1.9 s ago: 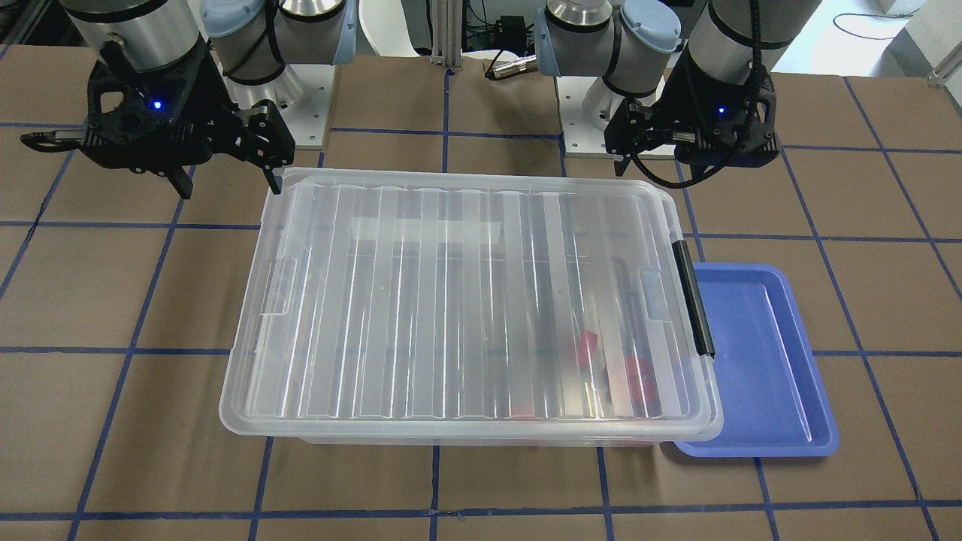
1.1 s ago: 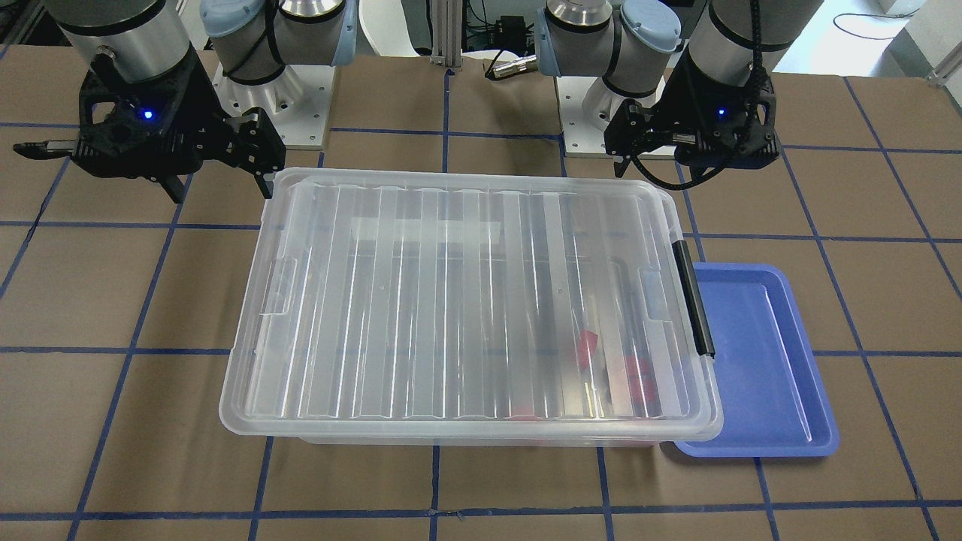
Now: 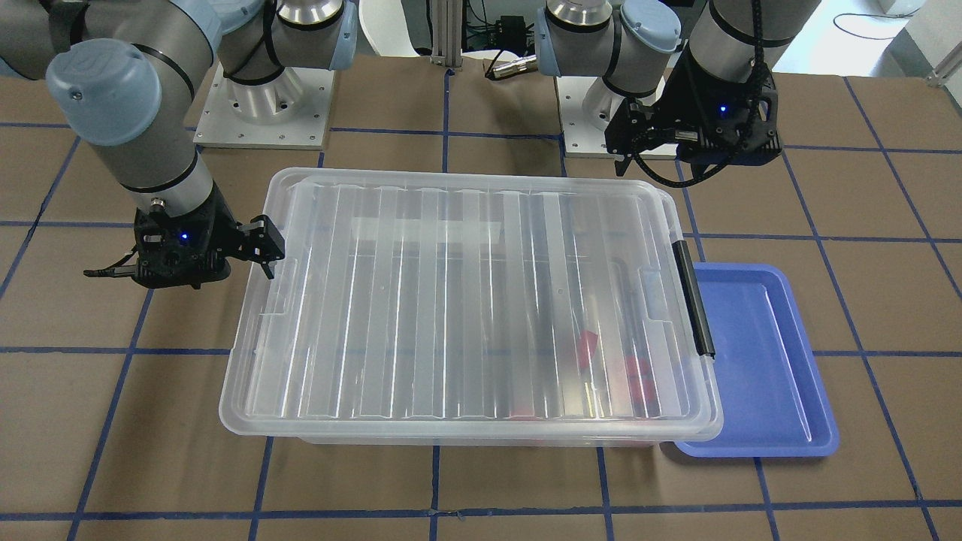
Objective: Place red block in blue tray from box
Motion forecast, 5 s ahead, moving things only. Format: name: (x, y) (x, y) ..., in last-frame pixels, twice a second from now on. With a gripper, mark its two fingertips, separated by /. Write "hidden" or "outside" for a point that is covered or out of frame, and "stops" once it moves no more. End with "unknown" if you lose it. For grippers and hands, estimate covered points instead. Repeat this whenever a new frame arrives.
clear plastic box lid: (471, 304) (439, 302) (407, 300) (375, 299) (346, 297) (317, 295) (304, 294) stops
robot's left gripper: (687, 177)/(618, 174) (688, 178)/(619, 175) (688, 179)/(618, 176) (690, 193)/(621, 190) (689, 219)/(622, 215) (675, 267)/(611, 257) (661, 291)/(602, 275) (646, 313)/(590, 292) (624, 326)/(574, 303) (613, 333)/(567, 312) (608, 339)/(564, 317)
robot's right gripper: (268, 273)/(201, 281) (257, 277)/(190, 286) (205, 279)/(137, 289) (176, 276)/(106, 289) (142, 272)/(70, 284) (116, 268)/(42, 278) (97, 264)/(23, 274) (92, 260)/(16, 269) (56, 195)/outside (47, 138)/outside (149, 157)/(62, 157)

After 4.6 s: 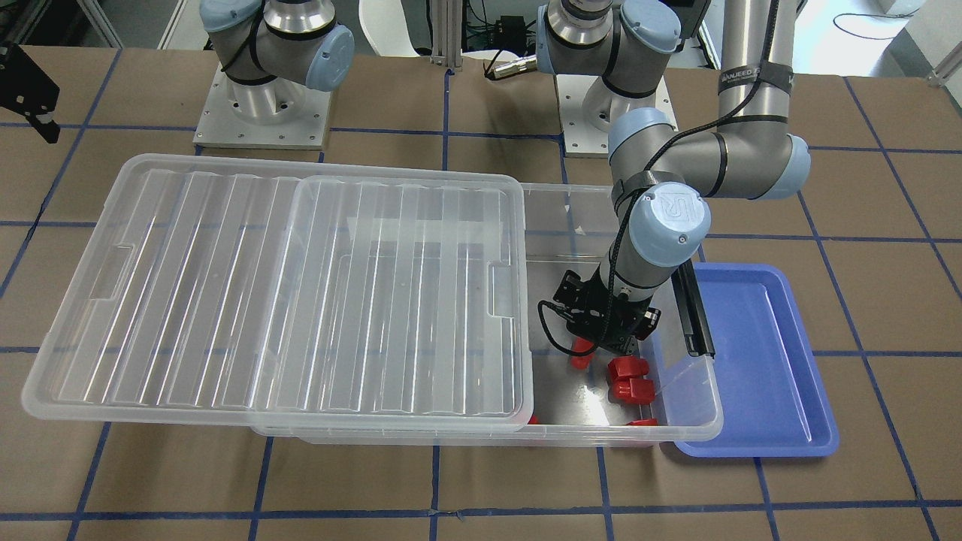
red block: (583, 349) (583, 349) (583, 349) (583, 349) (583, 350) (601, 347) (668, 329) (734, 311) (762, 317) (777, 330) (766, 344)
robot's left gripper: (612, 335)/(566, 313) (607, 339)/(563, 318) (603, 341)/(561, 320) (601, 345)/(563, 326) (593, 348)/(567, 335) (595, 349)/(577, 341) (620, 332)/(599, 322) (695, 301)/(671, 296) (801, 297)/(779, 296) (786, 316)/(767, 315) (764, 338)/(746, 337)
robot's right gripper: (58, 139)/outside (172, 163)/(86, 163) (251, 199)/(169, 196) (257, 194)/(175, 192) (260, 183)/(181, 182) (262, 184)/(182, 183) (256, 185)/(176, 184) (186, 187)/(100, 186) (59, 164)/outside (16, 178)/outside (54, 241)/outside

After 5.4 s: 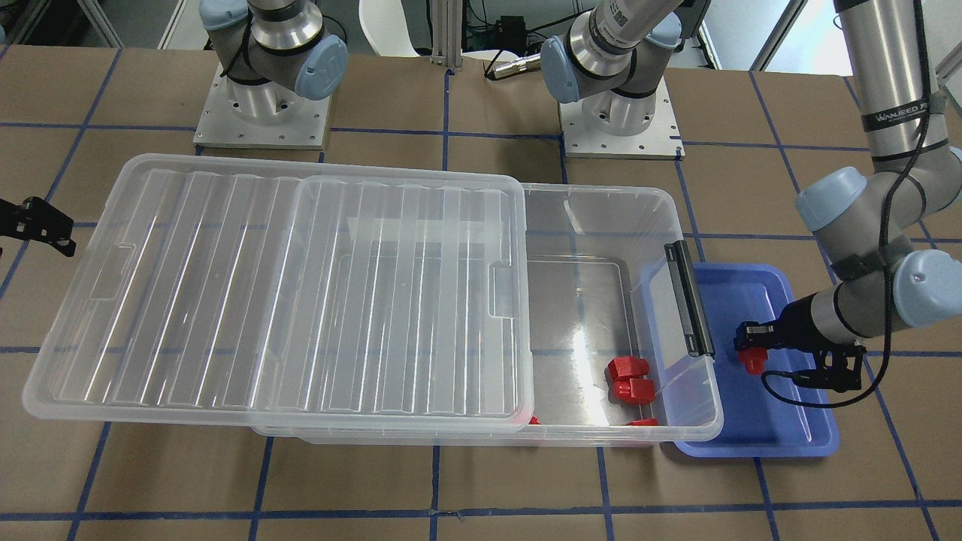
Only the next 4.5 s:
clear plastic box lid: (301, 293) (310, 296) (347, 298) (387, 301) (425, 302) (459, 303) (469, 304) stops
robot's left gripper: (749, 348)/(732, 347) (742, 353)/(725, 352) (756, 352)/(720, 350) (797, 343)/(745, 339) (834, 297)/(774, 291) (756, 260)/(686, 255) (686, 219)/(613, 209) (675, 196)/(605, 185) (674, 185)/(606, 174) (676, 178)/(607, 168)
robot's right gripper: (71, 251)/(3, 255) (89, 255)/(23, 257) (128, 263)/(62, 266) (170, 277)/(103, 279) (211, 283)/(144, 284) (237, 286)/(171, 286) (234, 288)/(166, 289) (195, 241)/(115, 241) (205, 168)/(120, 168) (282, 169)/(201, 172)

